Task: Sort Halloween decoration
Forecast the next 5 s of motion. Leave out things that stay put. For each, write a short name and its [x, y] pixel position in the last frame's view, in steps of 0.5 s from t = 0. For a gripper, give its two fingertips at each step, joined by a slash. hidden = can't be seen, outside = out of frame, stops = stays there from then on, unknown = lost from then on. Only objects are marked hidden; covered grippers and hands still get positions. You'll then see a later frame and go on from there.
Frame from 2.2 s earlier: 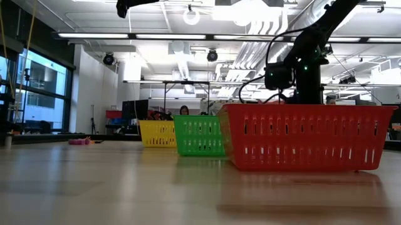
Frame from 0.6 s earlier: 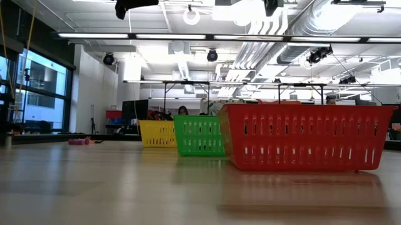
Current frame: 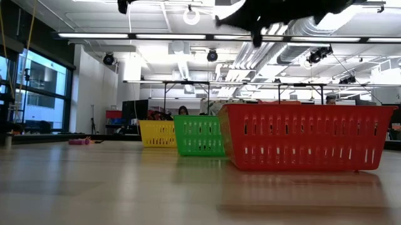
purple plastic toy: [217, 21] [176, 83] [166, 110] hidden hidden hidden hidden hidden hidden hidden hidden
robot's left gripper: outside outside outside outside outside outside outside outside [165, 4]/outside [164, 7]/[164, 0] [164, 7]/[164, 1]
robot's right gripper: [219, 25]/[219, 25] [175, 86]/[175, 86] [170, 112]/[170, 112] [170, 113]/[173, 114] [169, 86]/[175, 92] [221, 37]/[223, 44] outside [256, 4]/[254, 18] outside stops

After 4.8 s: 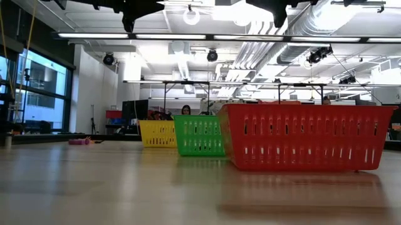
purple plastic toy: [80, 142] [80, 142] [80, 142] [80, 142] [80, 142] [80, 142] [79, 142] [79, 142] [76, 142] [92, 123] [152, 47]
robot's left gripper: [164, 7]/[164, 1] [164, 7]/[164, 1] [164, 7]/[164, 1] [155, 32]/[157, 27] [105, 101]/[110, 100] [88, 134]/[92, 134] [86, 142]/[90, 143] [80, 142]/[85, 143] [74, 143]/[78, 144] [90, 135]/[90, 135] [161, 16]/[161, 16]
robot's right gripper: outside outside outside/[247, 0] outside/[247, 1] outside/[249, 13] [252, 2]/[250, 16] [252, 2]/[250, 16] [252, 2]/[250, 16] [252, 3]/[250, 17] [252, 3]/[250, 17] outside/[247, 9]

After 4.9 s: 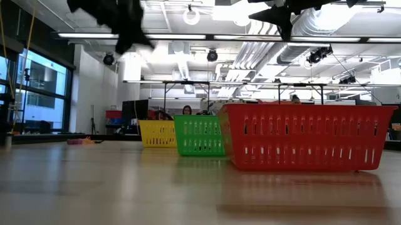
purple plastic toy: [152, 47] hidden hidden [177, 1] hidden hidden hidden hidden hidden hidden hidden
robot's left gripper: [155, 44]/[155, 44] outside outside [179, 39]/[179, 39] [177, 115]/[177, 115] [173, 135]/[173, 135] [170, 142]/[172, 142] [175, 108]/[180, 105] [186, 3]/outside [169, 8]/outside [169, 10]/outside
robot's right gripper: [249, 1]/[249, 15] outside outside outside outside outside/[246, 1] outside/[246, 1] outside/[247, 2] outside stops

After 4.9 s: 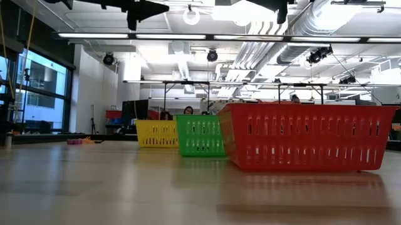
robot's left gripper: [169, 8]/outside [168, 16]/[170, 6] [168, 15]/[170, 5] [168, 15]/[170, 4] [167, 17]/[170, 7] [170, 10]/outside [169, 11]/outside [169, 11]/outside [170, 5]/outside outside outside
robot's right gripper: outside outside outside outside outside/[247, 2] [252, 27]/[257, 37] [323, 118]/[334, 116] [319, 136]/[332, 135] [323, 147]/[335, 145] [329, 139]/[330, 139] [250, 40]/[250, 40]

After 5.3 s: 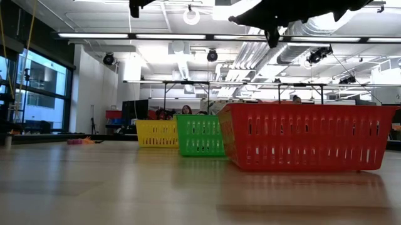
pink and purple plastic toy: [234, 19] [216, 25] [177, 40] [166, 68] [164, 94] hidden hidden hidden hidden hidden hidden
robot's left gripper: outside outside outside outside outside outside outside outside outside [161, 13]/outside [98, 96]/[109, 92]
robot's right gripper: [237, 20]/[237, 20] [221, 23]/[221, 23] [179, 38]/[179, 38] [172, 61]/[172, 61] [169, 93]/[169, 93] [175, 75]/[180, 80] [252, 58]/[253, 69] outside/[255, 2] outside/[255, 2] outside/[255, 5] outside/[255, 6]

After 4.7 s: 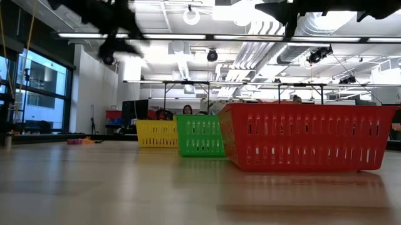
pink and purple plastic toy: [75, 142] [75, 142] [75, 142] [75, 142] [76, 142] [117, 98] hidden hidden hidden [173, 46] [165, 117]
robot's left gripper: [142, 58]/[149, 47] [81, 108]/[93, 107] [69, 127]/[80, 129] [69, 139]/[80, 143] [73, 144]/[74, 144] [112, 108]/[112, 108] outside outside outside [169, 59]/[169, 59] [164, 121]/[164, 121]
robot's right gripper: outside/[255, 6] outside/[255, 9] [255, 0]/[255, 15] [255, 5]/[255, 19] [255, 5]/[255, 19] [255, 5]/[255, 19] outside outside outside outside outside

